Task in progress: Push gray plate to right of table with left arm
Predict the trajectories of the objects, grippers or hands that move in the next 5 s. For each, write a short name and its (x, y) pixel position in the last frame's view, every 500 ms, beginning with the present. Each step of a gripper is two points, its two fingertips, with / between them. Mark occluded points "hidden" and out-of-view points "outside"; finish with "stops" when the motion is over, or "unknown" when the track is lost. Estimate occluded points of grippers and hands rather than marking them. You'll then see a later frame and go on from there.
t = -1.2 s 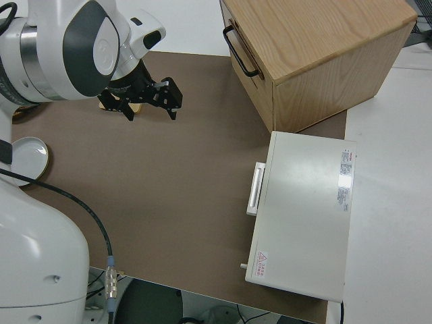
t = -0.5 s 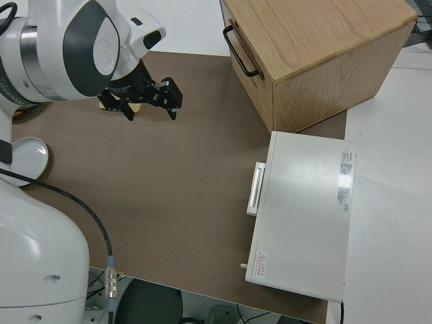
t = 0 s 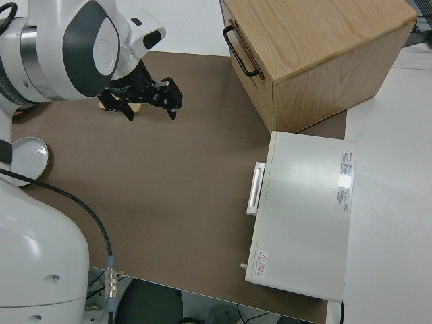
gray plate: (22, 162) (22, 162) (22, 162) (22, 162) (22, 162) (22, 162) (21, 162) (22, 163) (39, 162) (56, 162) (74, 162)

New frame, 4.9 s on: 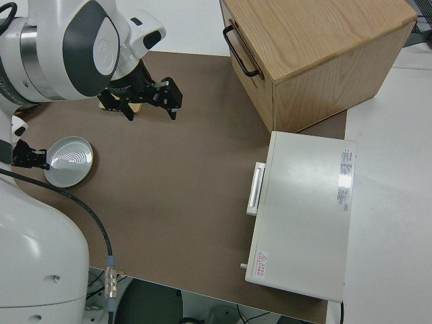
gray plate: (68, 162) (89, 160) (114, 162) (124, 163) stops
left gripper: (47, 169)/(49, 167) (67, 170)/(70, 168) (90, 173)/(93, 171) (97, 177)/(108, 172) (91, 182)/(115, 171) (68, 169)/(95, 159) (55, 162)/(83, 153) outside outside outside outside

